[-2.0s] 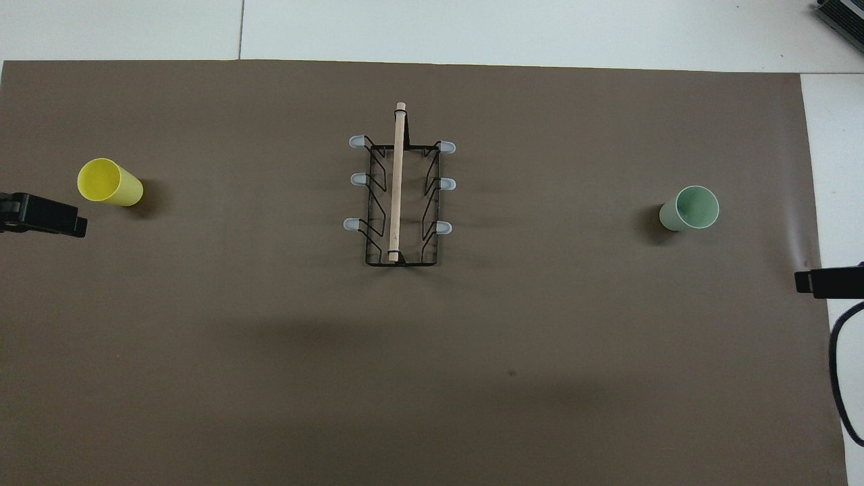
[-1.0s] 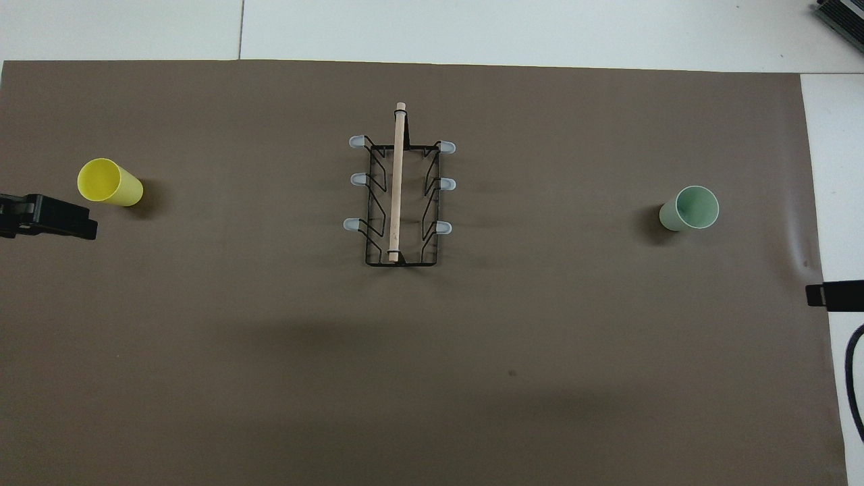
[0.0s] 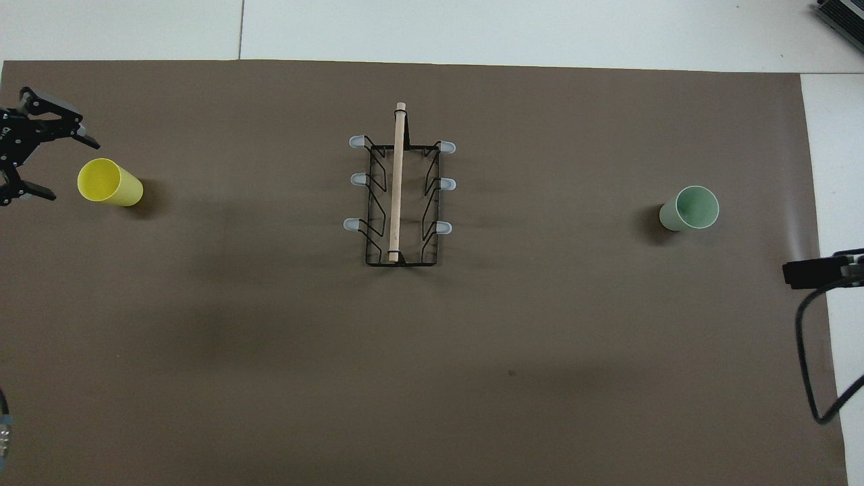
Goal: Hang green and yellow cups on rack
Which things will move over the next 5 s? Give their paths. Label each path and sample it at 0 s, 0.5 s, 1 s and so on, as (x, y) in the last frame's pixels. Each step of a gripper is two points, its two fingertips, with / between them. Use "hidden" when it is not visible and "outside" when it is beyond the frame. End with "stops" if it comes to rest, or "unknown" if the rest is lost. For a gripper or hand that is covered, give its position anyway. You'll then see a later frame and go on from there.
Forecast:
yellow cup: (109, 182) (109, 182) (109, 182) (109, 182) (109, 182) (109, 182) (112, 180) (123, 168) (146, 136) (187, 147) (235, 165)
robot's left gripper: (91, 146)/(51, 193) (81, 144)/(66, 195) (70, 150)/(66, 198) (81, 162)/(81, 207) (100, 177)/(108, 219) (99, 177)/(113, 216) (113, 164)/(131, 202) (133, 156)/(145, 184) (152, 122)/(161, 157) (193, 128)/(186, 166) (241, 144)/(219, 177)
robot's right gripper: outside/(795, 274) (818, 229)/(748, 263) (808, 204)/(761, 255) (811, 199)/(779, 257) (758, 181)/(756, 239) (730, 172)/(732, 227) (697, 172)/(701, 223) (668, 174)/(674, 224) (660, 193)/(667, 240) (666, 199)/(676, 245) (673, 198)/(688, 242)

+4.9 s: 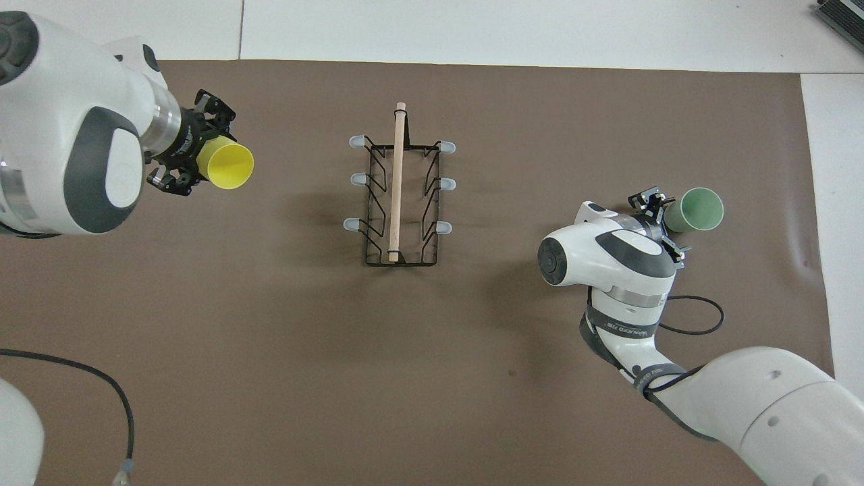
yellow cup: (224, 162) (283, 179) (291, 184) (299, 183) (316, 194) (335, 209) (353, 222) (361, 227) stops
green cup: (694, 211) (699, 209) (707, 209) (711, 208) (707, 201) (683, 193) (667, 182) (659, 172) (657, 153) (652, 131) (610, 118)
robot's left gripper: (231, 141)/(210, 175) (290, 157)/(261, 186) (312, 180)/(283, 207) (316, 175)/(285, 200) (335, 183)/(301, 204) (354, 194)/(321, 215) (365, 193)/(318, 222) (341, 171)/(292, 203) (271, 143)/(213, 168) (172, 141)/(107, 158) (82, 164)/(8, 171)
robot's right gripper: (671, 199)/(686, 244) (686, 188)/(706, 230) (696, 193)/(710, 224) (698, 192)/(711, 222) (718, 179)/(723, 212) (697, 178)/(685, 213) (678, 169)/(658, 205) (663, 161)/(641, 195) (649, 139)/(628, 173) (637, 111)/(615, 144) (600, 87)/(572, 117)

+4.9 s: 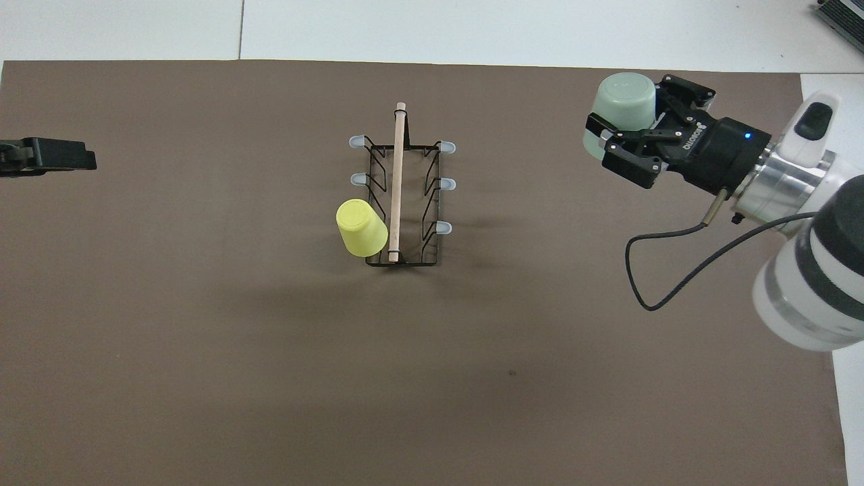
green cup: (618, 116) (565, 126) (510, 156) (490, 183) (461, 199) (456, 205) (454, 207) (446, 215) (441, 218) (436, 226) (435, 229)
robot's left gripper: (89, 160)/(16, 168) (80, 174)/(4, 178) (108, 213)/(33, 210) (97, 223)/(20, 217) (98, 225)/(21, 223) stops
robot's right gripper: (610, 88)/(584, 119) (556, 96)/(526, 122) (509, 132)/(478, 152) (491, 160)/(460, 179) (455, 180)/(425, 201) (458, 182)/(428, 203) (455, 186)/(426, 206) (445, 195)/(417, 216) (442, 195)/(414, 218) (430, 206)/(406, 229) (432, 207)/(408, 230)

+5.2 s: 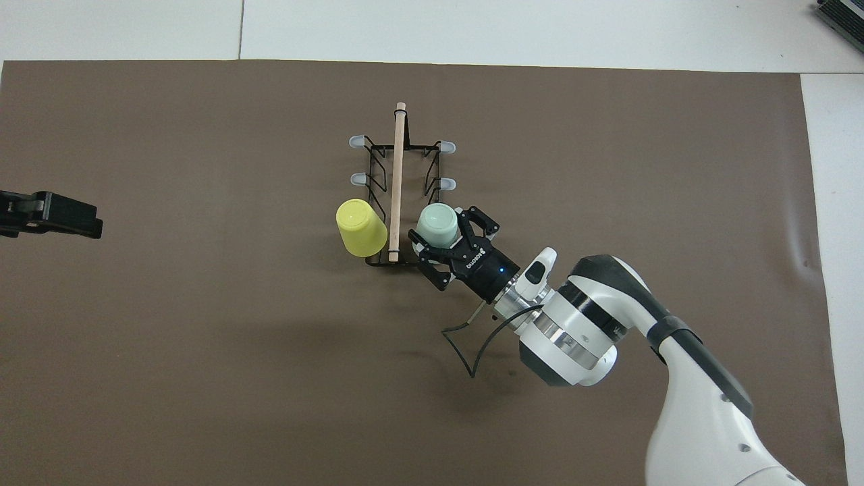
robot's right gripper: (436, 205)/(410, 230) (453, 206)/(417, 237) (476, 206)/(435, 237) (492, 216)/(449, 244) (565, 222)/(510, 251) (576, 211)/(522, 244) (604, 187)/(550, 224) (614, 172)/(559, 210) (626, 145)/(568, 185) (630, 119)/(569, 163) (631, 116)/(571, 161)

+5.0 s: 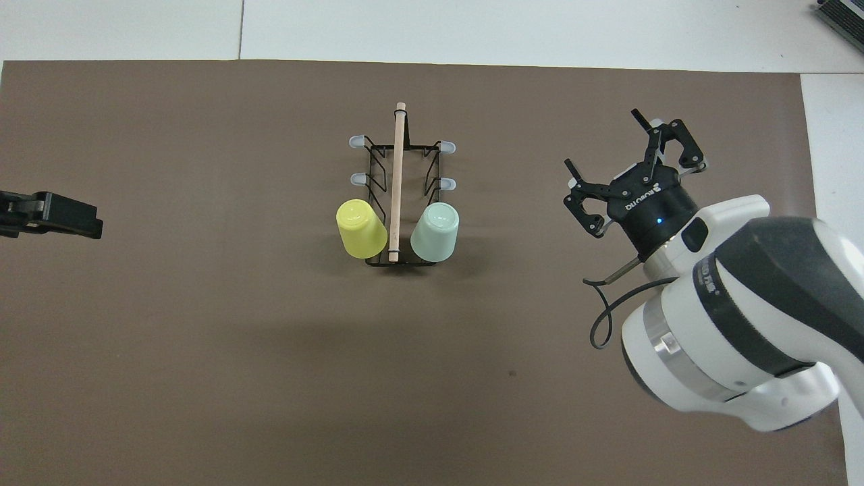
robot's right gripper: (631, 116)/(571, 161) (631, 113)/(571, 159) (632, 112)/(573, 158) (633, 91)/(579, 144) (617, 72)/(567, 131) (635, 102)/(597, 158) (709, 159)/(665, 195) (762, 175)/(710, 211) (795, 201)/(731, 208) (799, 204)/(734, 197) (781, 206)/(718, 200)

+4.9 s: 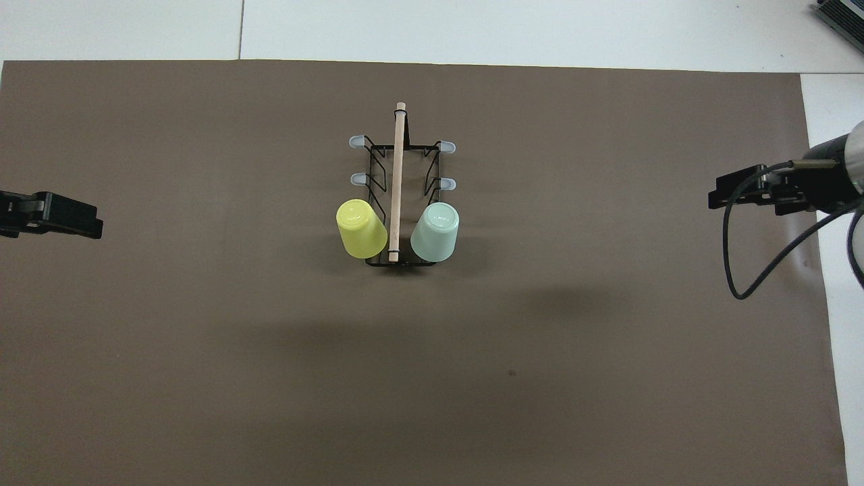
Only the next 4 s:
robot's right gripper: (778, 207)/(715, 201) (784, 201)/(720, 194) (769, 203)/(705, 196) (758, 203)/(693, 198) stops

